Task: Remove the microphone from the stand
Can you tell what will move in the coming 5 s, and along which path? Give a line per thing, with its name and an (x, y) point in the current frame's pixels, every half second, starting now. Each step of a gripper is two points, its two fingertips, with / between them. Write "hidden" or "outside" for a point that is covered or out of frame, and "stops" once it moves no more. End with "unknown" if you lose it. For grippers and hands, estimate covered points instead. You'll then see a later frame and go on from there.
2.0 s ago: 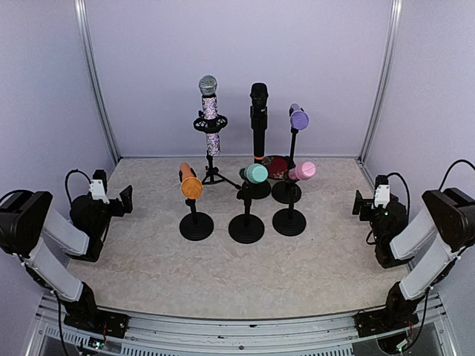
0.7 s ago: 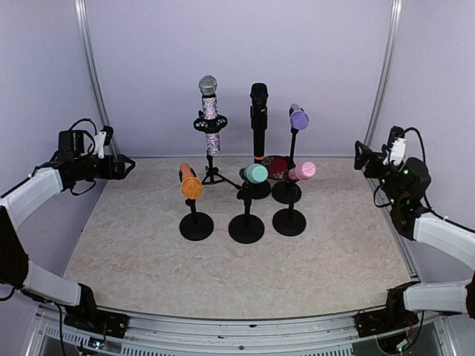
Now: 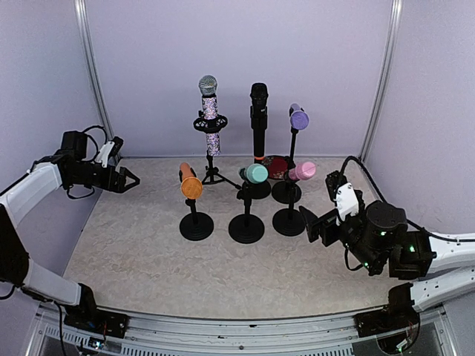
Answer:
orange microphone: (189, 182) (189, 182) (189, 182) (189, 182) (191, 181) (189, 182) (191, 187) (195, 190) (203, 190) (207, 192) (211, 194)
black round-base microphone stand: (194, 211) (194, 211) (194, 211) (194, 211) (194, 211) (194, 211) (198, 218) (201, 222) (204, 221) stops
robot's left gripper: (121, 177)/(139, 181) (138, 178)/(154, 188) (140, 179)/(154, 189) (152, 182)/(165, 193) (176, 189)/(186, 199) (189, 185)/(196, 191) (195, 189)/(197, 192) (195, 197)/(197, 201) (200, 195)/(202, 199) (204, 196)/(205, 201) (205, 198)/(207, 203)
robot's right gripper: (300, 207)/(334, 189) (224, 214)/(253, 187) (173, 204)/(199, 175) (177, 193)/(191, 177) (178, 190)/(192, 175) (181, 189)/(195, 175) (183, 189)/(197, 174) (186, 204)/(199, 187) (192, 208)/(205, 190) (198, 213)/(210, 194) (202, 218)/(215, 199)

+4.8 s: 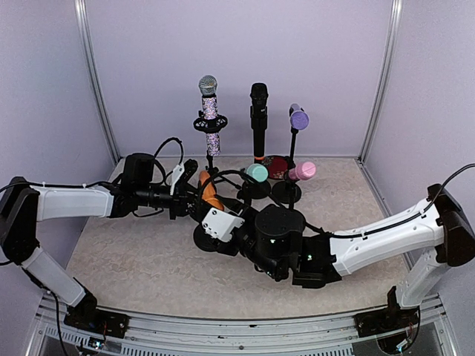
orange microphone: (210, 193) (212, 196) (198, 187) (178, 191) (157, 194) (142, 197) (128, 199) (117, 205) (111, 214) stops
black round-base microphone stand: (207, 222) (207, 222) (197, 197) (198, 196) (200, 195) (200, 195) (200, 195) (200, 195) (199, 195) (197, 197) (193, 203)
robot's left gripper: (205, 198)/(207, 203) (205, 198)/(207, 203) (184, 184)/(194, 193) (151, 176)/(163, 192) (142, 188)/(144, 215) (143, 203)/(142, 218) (125, 197)/(127, 205) (111, 213)/(117, 219) (105, 212)/(115, 222) (105, 213)/(116, 222) (105, 215)/(119, 226)
robot's right gripper: (201, 217)/(214, 199) (202, 220)/(214, 201) (195, 211)/(215, 187) (191, 183)/(210, 165) (156, 196)/(168, 183) (143, 198)/(154, 188) (161, 194)/(182, 180) (175, 182)/(198, 172) (183, 183)/(202, 175) (187, 177)/(195, 174) (182, 179)/(188, 176)

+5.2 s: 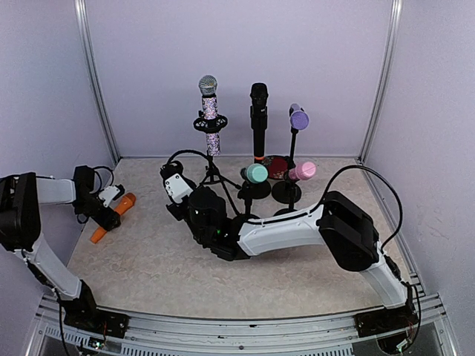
black round-base microphone stand: (191, 206) (207, 201) (280, 223) (322, 220) (334, 184) (318, 155) (317, 149) (316, 154) (314, 162) stops
robot's left gripper: (104, 212)/(119, 224) (101, 202)/(118, 217) (96, 188)/(115, 203) (103, 188)/(121, 203) (109, 188)/(125, 204) (110, 190)/(127, 206) (112, 190)/(129, 206) (113, 189)/(129, 205) (114, 181)/(130, 198) stops
robot's right gripper: (173, 182)/(180, 178) (177, 162)/(187, 155) (274, 184)/(282, 179) (328, 178)/(336, 177) (337, 140)/(343, 140) (319, 117)/(325, 117) (314, 120)/(332, 121) (332, 119)/(359, 122) (320, 185)/(344, 182) (294, 198)/(316, 186) (287, 197)/(303, 190)

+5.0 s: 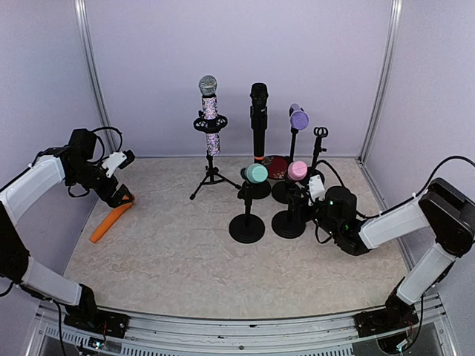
pink microphone: (297, 171) (295, 178) (296, 199) (248, 211) (186, 202) (171, 200) (167, 198) (161, 198) (162, 194) (164, 189) (171, 195)
black round-base microphone stand: (289, 210) (288, 216) (284, 239) (244, 246) (188, 234) (183, 234) (182, 234) (180, 235) (180, 233) (182, 230) (187, 230)
robot's left gripper: (116, 182)/(132, 199) (122, 179)/(138, 197) (128, 183)/(142, 201) (129, 183)/(143, 202) (128, 182)/(141, 202) (139, 190)/(149, 209) (149, 199)/(159, 216) (162, 209)/(171, 218) (174, 214)/(179, 220) (181, 212)/(184, 216) (186, 212)/(188, 216)
robot's right gripper: (287, 196)/(301, 190) (288, 200)/(293, 198) (283, 223)/(288, 219) (240, 234)/(245, 230) (182, 220)/(186, 215) (175, 230)/(189, 214) (170, 210)/(192, 186) (154, 212)/(174, 186) (147, 205)/(163, 185) (157, 196)/(168, 183) (164, 203)/(175, 188)

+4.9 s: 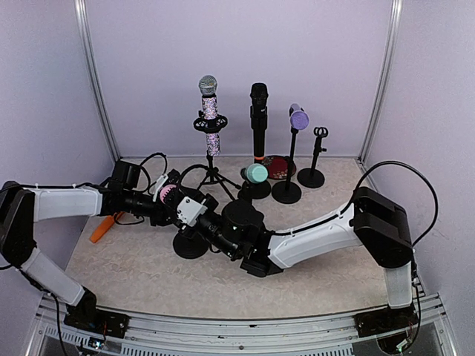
pink microphone: (170, 194) (178, 200) (182, 204) (186, 207) (176, 210) (165, 206) (169, 187) (154, 190) (149, 188) (132, 217) (122, 233)
black round-base microphone stand: (186, 230) (189, 231) (193, 234) (195, 236) (195, 231) (194, 223) (197, 220) stops
robot's left gripper: (185, 212)/(187, 216) (187, 211)/(190, 215) (191, 215)/(193, 219) (194, 216)/(196, 221) (196, 216)/(197, 221) (194, 203)/(197, 207) (156, 194)/(168, 211) (144, 197)/(145, 222) (147, 207)/(147, 215) (120, 226)/(123, 233) (106, 238)/(111, 248)
robot's right gripper: (163, 201)/(174, 187) (170, 208)/(180, 193) (172, 213)/(182, 197) (176, 217)/(185, 201) (175, 218)/(184, 202) (149, 205)/(167, 176) (159, 194)/(173, 173) (146, 194)/(156, 181) (142, 189)/(154, 177) (166, 216)/(186, 199) (181, 217)/(197, 206)

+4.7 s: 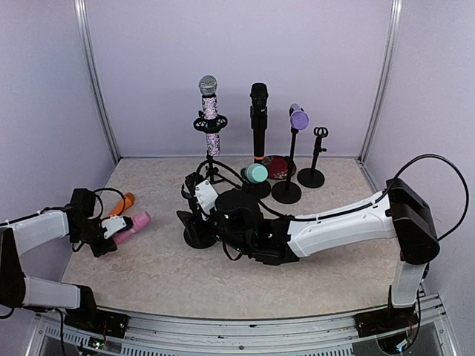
pink microphone: (125, 233) (119, 233) (115, 230) stops
black round-base microphone stand: (198, 220) (195, 220) (190, 221) (188, 220) (202, 233) (251, 229) (319, 203) (329, 186) (336, 170) (338, 165) (339, 165)
robot's left gripper: (110, 240)/(114, 248) (104, 236)/(111, 250) (106, 230)/(115, 247) (106, 211)/(117, 229) (106, 205)/(117, 223) (104, 192)/(119, 214) (101, 181)/(118, 201) (96, 168)/(116, 186) (103, 169)/(122, 185) (105, 167)/(124, 182) (110, 167)/(128, 184)
robot's right gripper: (178, 214)/(196, 201) (180, 211)/(192, 203) (183, 211)/(193, 205) (181, 210)/(186, 207) (193, 226)/(196, 223) (249, 231)/(252, 228) (321, 189)/(325, 187) (342, 161)/(345, 161) (340, 156)/(343, 156) stops

